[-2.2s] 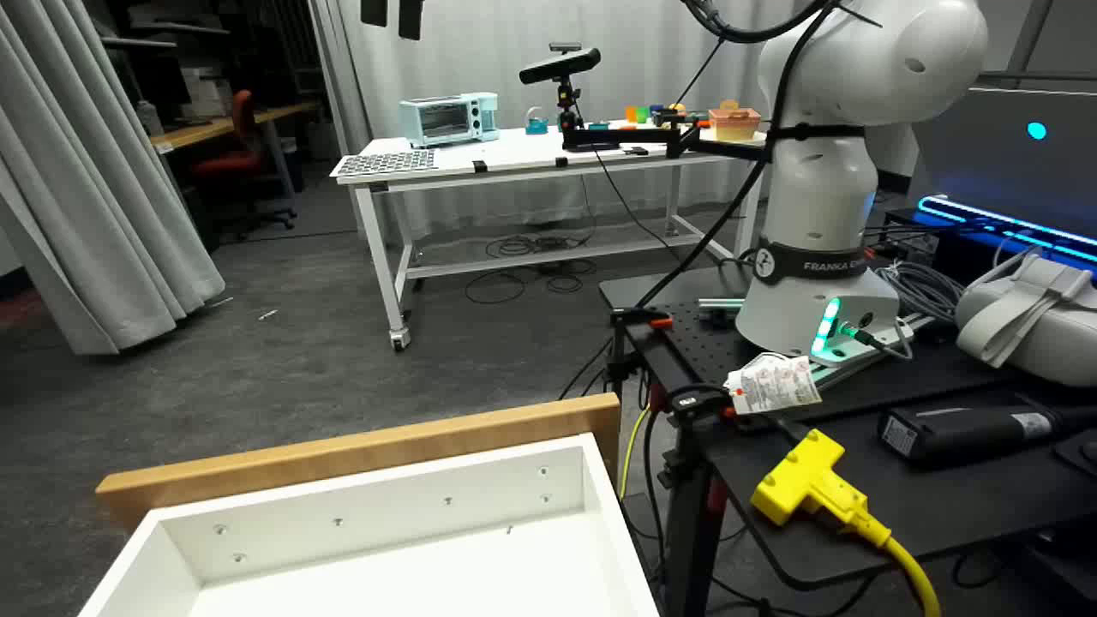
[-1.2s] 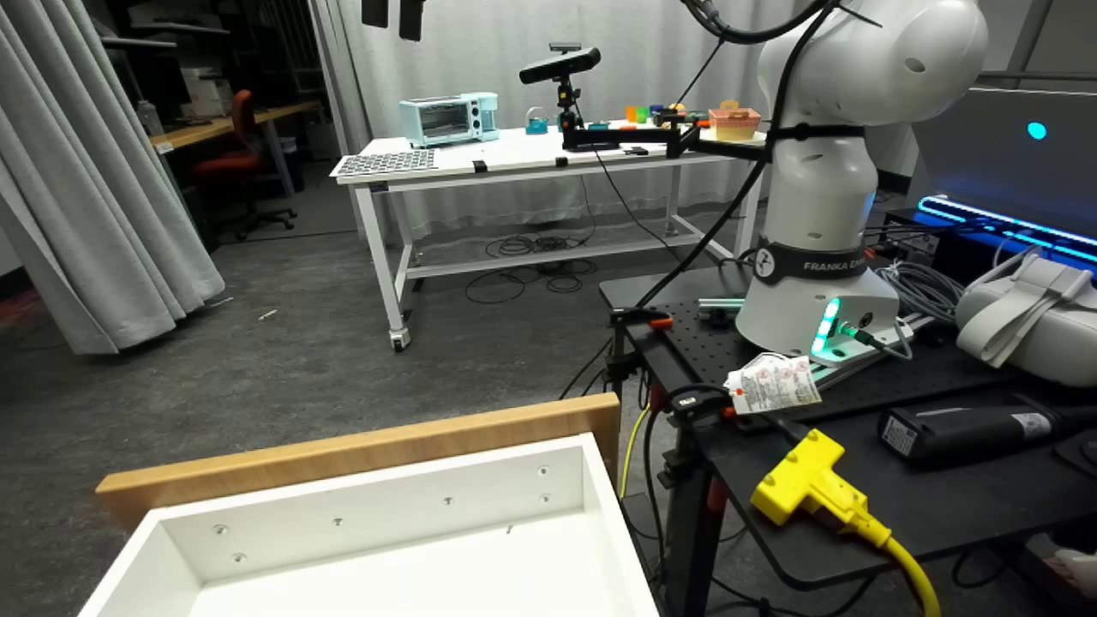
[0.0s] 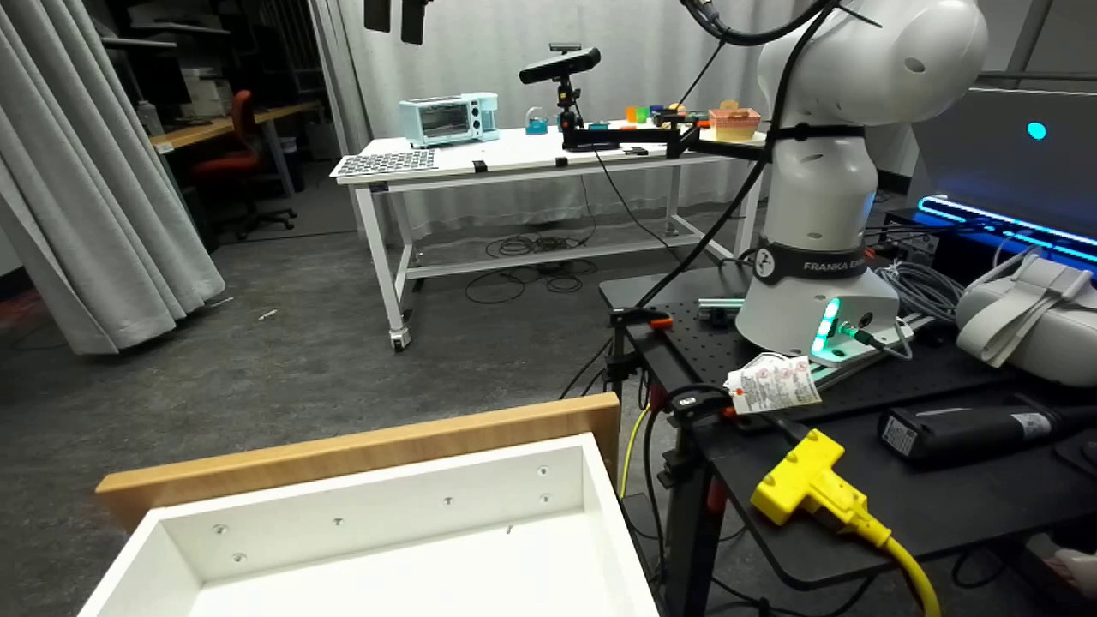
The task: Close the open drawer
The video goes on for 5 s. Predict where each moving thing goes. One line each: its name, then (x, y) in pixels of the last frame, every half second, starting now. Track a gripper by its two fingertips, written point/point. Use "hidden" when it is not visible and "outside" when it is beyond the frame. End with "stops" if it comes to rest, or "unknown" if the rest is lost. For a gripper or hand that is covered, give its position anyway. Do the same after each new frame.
gripper: (410, 42)/(379, 31) (402, 79)/(370, 76) (413, 110)/(391, 116) (442, 167)/(428, 183) (442, 188)/(430, 206) (443, 222)/(439, 245) (445, 230)/(441, 254) (433, 260)/(428, 289) (413, 334)/(410, 373) (410, 355)/(407, 398) (412, 362)/(411, 405)

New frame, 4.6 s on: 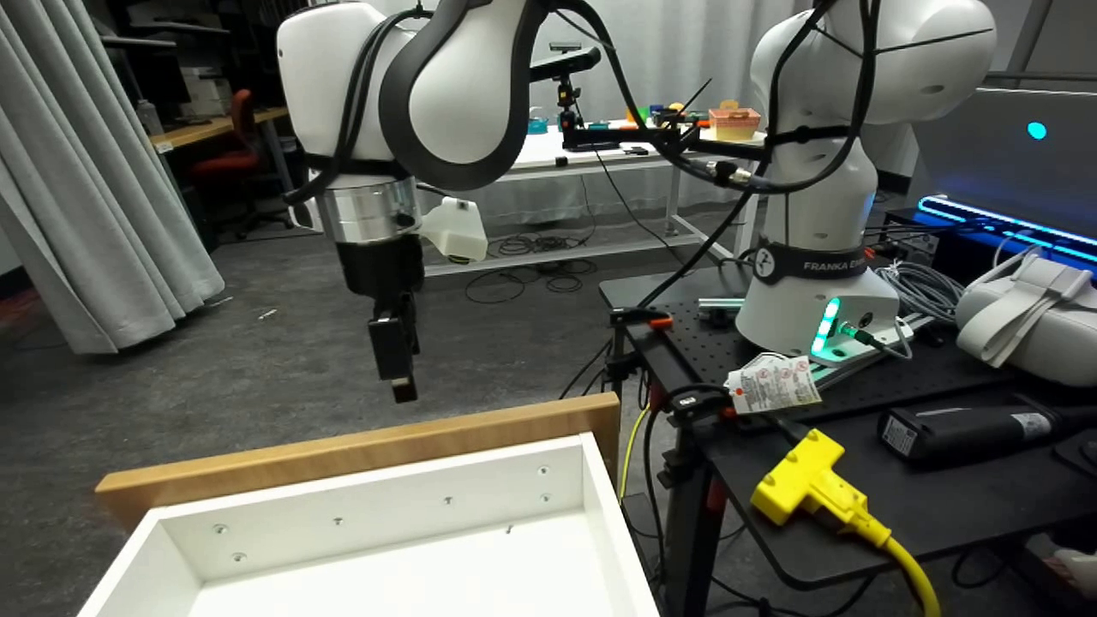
white drawer with wooden front: (377, 524) (377, 524) (375, 537) (374, 553) (438, 586) (583, 603) hidden hidden hidden hidden hidden
gripper: (410, 355)/(407, 398) (412, 367)/(413, 411) (401, 417)/(399, 455) (378, 485)/(376, 496) (375, 562)/(375, 562) outside outside outside outside (365, 577)/(366, 577) (305, 499)/(306, 499)

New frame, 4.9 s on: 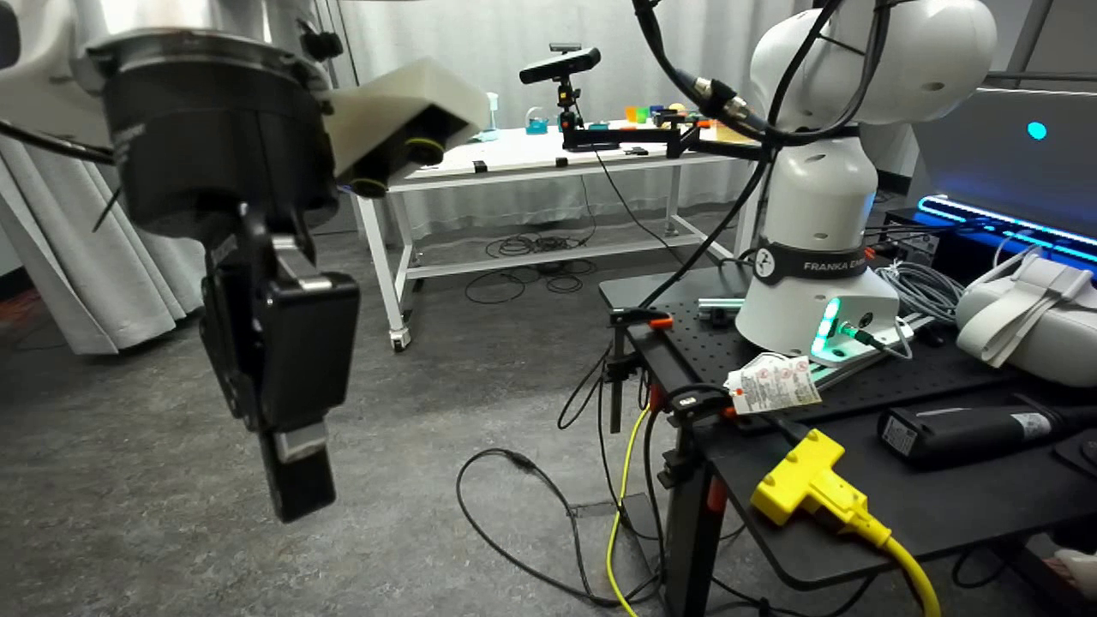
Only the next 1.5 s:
gripper: (311, 508)/(311, 508) (237, 437)/(269, 447) (187, 348)/(264, 358) (179, 314)/(260, 320)

